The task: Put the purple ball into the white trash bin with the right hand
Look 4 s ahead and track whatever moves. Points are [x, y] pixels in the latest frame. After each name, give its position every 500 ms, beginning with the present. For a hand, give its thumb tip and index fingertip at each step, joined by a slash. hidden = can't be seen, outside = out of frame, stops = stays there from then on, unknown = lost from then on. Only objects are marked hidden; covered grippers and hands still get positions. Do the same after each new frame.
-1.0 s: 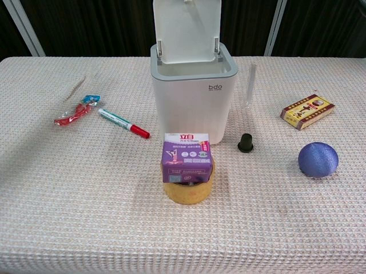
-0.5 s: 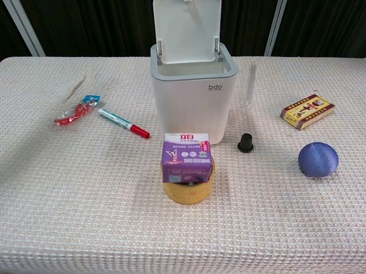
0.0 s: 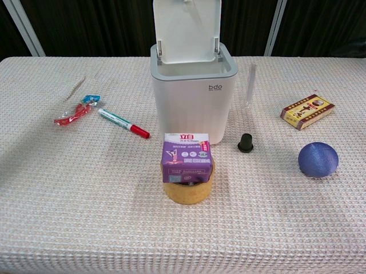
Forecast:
purple ball: [318, 160] [318, 160] [318, 160] [317, 160] [313, 114] [273, 48] [229, 34] hidden hidden
right robot hand: outside [360, 168]/[325, 119] [335, 178]/[300, 138] [325, 177]/[294, 146] [319, 133]/[292, 96] [278, 70]/[254, 29] [230, 62]/[205, 15] [265, 88]/[236, 17] [325, 111]/[292, 29]

